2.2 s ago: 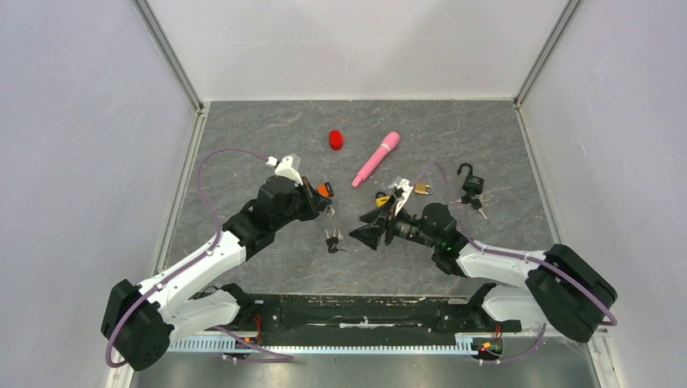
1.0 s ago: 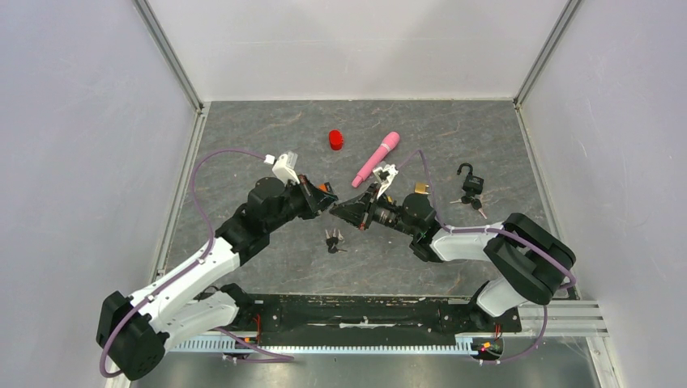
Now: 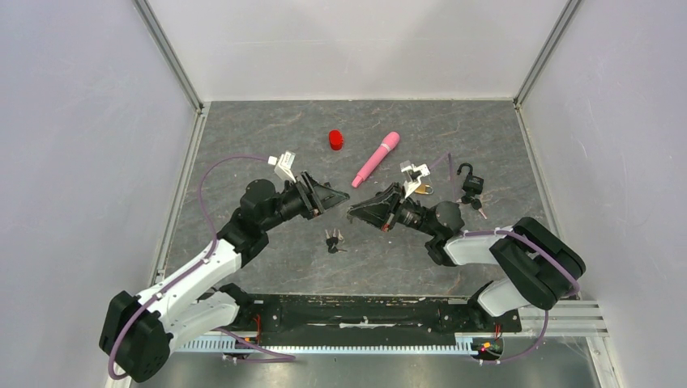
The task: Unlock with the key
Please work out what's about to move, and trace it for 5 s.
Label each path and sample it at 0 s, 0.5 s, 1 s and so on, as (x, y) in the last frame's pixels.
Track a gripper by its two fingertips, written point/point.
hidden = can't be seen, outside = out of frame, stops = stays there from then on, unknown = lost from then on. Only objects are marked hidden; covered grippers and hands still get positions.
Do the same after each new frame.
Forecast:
small silver keys on a ring: (350, 214) (350, 211) (351, 209) (352, 209) (352, 208) (354, 207) (356, 206) (357, 208) (344, 191) (336, 200) (337, 211)
robot's left gripper: (340, 198)/(348, 194) (339, 209)/(343, 203) (344, 203)/(347, 200) (347, 205)/(349, 205) (347, 207)/(350, 208) (344, 208)/(348, 208) (352, 204)/(354, 206) (355, 207)/(355, 207) (337, 184)/(337, 184) (329, 188)/(329, 188) (336, 213)/(336, 213)
robot's right gripper: (349, 209)/(349, 208) (353, 205)/(353, 204) (354, 201)/(354, 201) (354, 201)/(354, 201) (355, 200)/(355, 200) (356, 198)/(356, 198) (357, 198)/(357, 198) (357, 199)/(357, 198) (366, 201)/(366, 195) (360, 195)/(366, 185) (357, 205)/(359, 194)

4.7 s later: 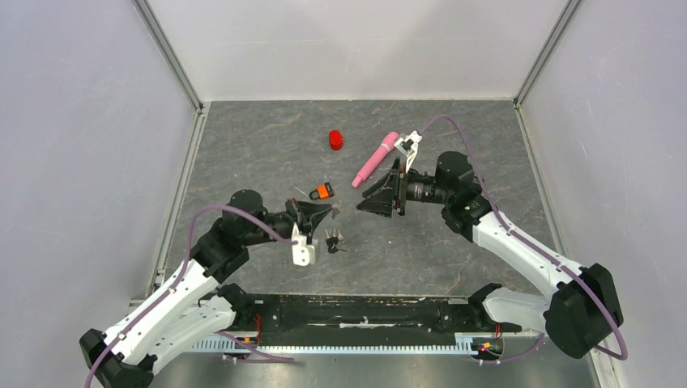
small silver keys on a ring: (335, 210) (340, 212) (345, 214) (344, 216) (342, 219) (345, 221) (364, 215) (387, 206) (407, 204) (413, 209) (410, 214)
robot's left gripper: (331, 206)/(331, 206) (337, 212)/(337, 212) (341, 214)/(341, 214) (340, 216)/(340, 216) (340, 216)/(340, 216) (340, 217)/(340, 217) (337, 206)/(337, 218) (335, 183)/(356, 200) (346, 194)/(372, 197) (364, 198)/(390, 192) (369, 200)/(391, 196)
robot's right gripper: (358, 204)/(363, 194) (353, 202)/(356, 196) (347, 199)/(350, 195) (345, 212)/(345, 209) (344, 216)/(344, 213) (344, 218)/(344, 218) (359, 208)/(359, 208) (387, 196)/(387, 196) (409, 200)/(409, 200) (414, 207)/(414, 207) (413, 211)/(413, 211)

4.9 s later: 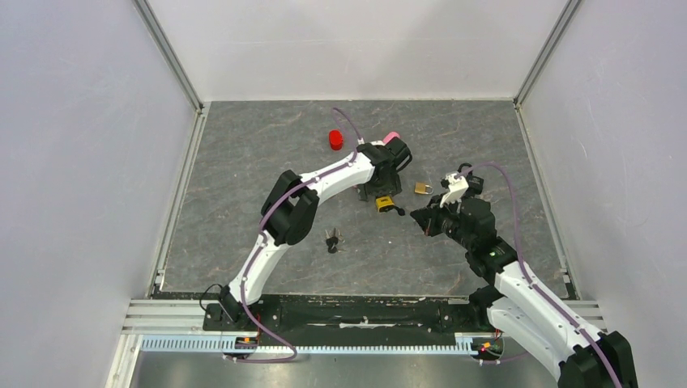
small silver keys on a ring: (410, 214) (411, 214) (389, 216) (379, 216) (378, 212) (380, 209) (381, 207) stops
yellow padlock with black shackle: (383, 201) (377, 209) (363, 200) (364, 196) (366, 195) (370, 194) (372, 193) (374, 192) (379, 195) stops
robot's left gripper: (368, 200)/(391, 195) (369, 209)/(383, 206) (355, 202)/(368, 194) (360, 199)/(370, 188) (365, 198)/(372, 186) (368, 195)/(376, 183) (370, 195)/(378, 183) (372, 193)/(379, 182) (375, 197)/(383, 186) stops
robot's right gripper: (413, 212)/(413, 211) (413, 211)/(413, 211) (392, 219)/(392, 219) (381, 214)/(381, 214) (379, 209)/(379, 209) (383, 203)/(383, 203) (382, 204)/(382, 204) (384, 203)/(384, 203) (387, 206)/(388, 206) (387, 205)/(387, 205) (386, 200)/(386, 200)

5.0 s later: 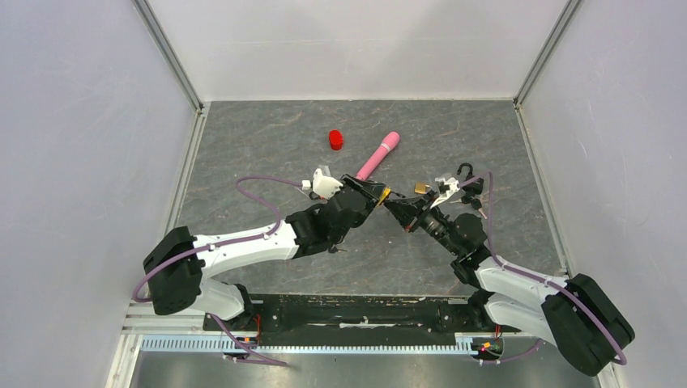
small silver keys on a ring: (385, 206) (380, 207) (376, 210) (377, 211) (378, 209) (379, 207) (380, 204) (372, 199) hidden hidden hidden
yellow padlock with black shackle: (381, 194) (374, 196) (368, 199) (370, 201) (371, 200) (371, 198) (371, 189) (362, 183) (362, 190) (365, 199) (364, 199)
robot's left gripper: (376, 197)/(384, 186) (362, 197)/(370, 186) (362, 200)/(370, 189) (365, 202)/(373, 192) (366, 201)/(374, 190) (368, 199)/(376, 189) (371, 187)/(378, 181) (361, 187)/(370, 183) (354, 194)/(364, 186) (362, 202)/(372, 194) (361, 200)/(371, 190)
robot's right gripper: (386, 200)/(387, 199) (381, 207)/(388, 198) (379, 212)/(385, 205) (379, 207)/(381, 204) (378, 205)/(378, 205) (380, 201)/(380, 201) (380, 194)/(380, 194) (380, 197)/(379, 198) (372, 206)/(380, 194) (364, 201)/(374, 190) (363, 197)/(367, 193)

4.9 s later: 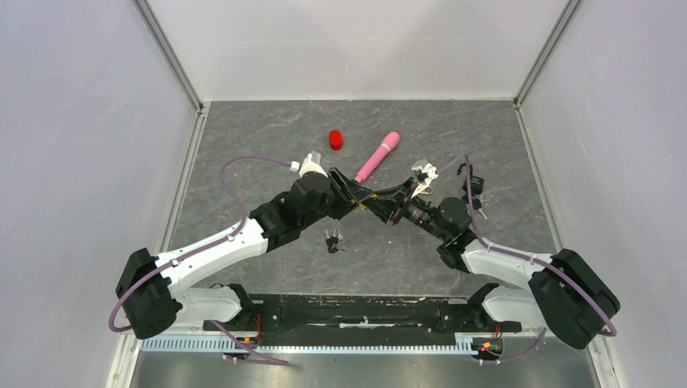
small silver keys on a ring: hidden hidden hidden (378, 222) hidden hidden hidden hidden hidden (436, 234) (439, 233)
yellow padlock with black shackle: (364, 199) (366, 199) (367, 203) (373, 205) (390, 204) (420, 204) (436, 210) (438, 212) hidden (430, 218) (433, 219)
robot's left gripper: (362, 200)/(371, 191) (344, 185)/(357, 172) (352, 197)/(365, 187) (359, 199)/(361, 198) (331, 210)/(346, 199) (268, 176)/(290, 163) (237, 179)/(262, 167) (226, 179)/(252, 167) (226, 178)/(253, 165) (260, 185)/(285, 176) (265, 187)/(289, 179)
robot's right gripper: (363, 197)/(367, 193) (368, 201)/(371, 197) (369, 201)/(371, 197) (369, 209)/(372, 204) (388, 208)/(394, 203) (415, 206)/(422, 202) (433, 213)/(440, 210) (421, 219)/(435, 209) (416, 205)/(431, 200) (430, 208)/(439, 207) (426, 210)/(445, 209)

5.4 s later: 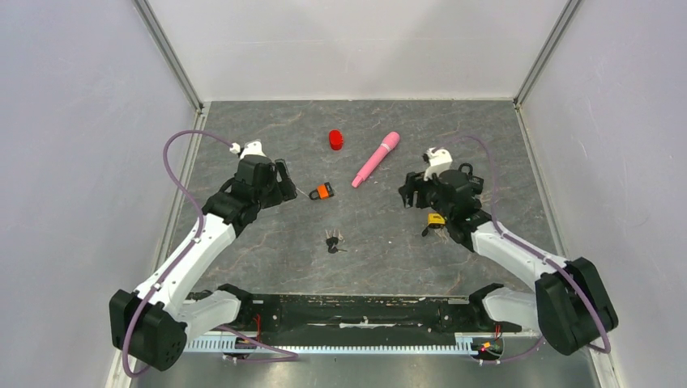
orange and black padlock: (322, 192) (322, 192) (322, 192) (322, 192) (327, 197) (332, 203) (324, 201) (323, 201) hidden (323, 199) (315, 185)
robot's left gripper: (267, 195)/(293, 187) (262, 202)/(286, 191) (295, 202)/(310, 194) (306, 199)/(314, 195) (317, 201)/(319, 201) (329, 193)/(330, 193) (323, 187)/(340, 191) (312, 189)/(333, 191) (319, 199)/(327, 200) (322, 194)/(327, 193) (307, 175)/(310, 174)
robot's right gripper: (400, 189)/(419, 184) (349, 191)/(364, 179) (364, 206)/(381, 194) (375, 213)/(392, 200) (374, 216)/(391, 203) (367, 216)/(383, 206) (359, 220)/(373, 210) (364, 223)/(378, 211) (367, 226)/(381, 214) (367, 231)/(382, 219) (351, 233)/(366, 218)

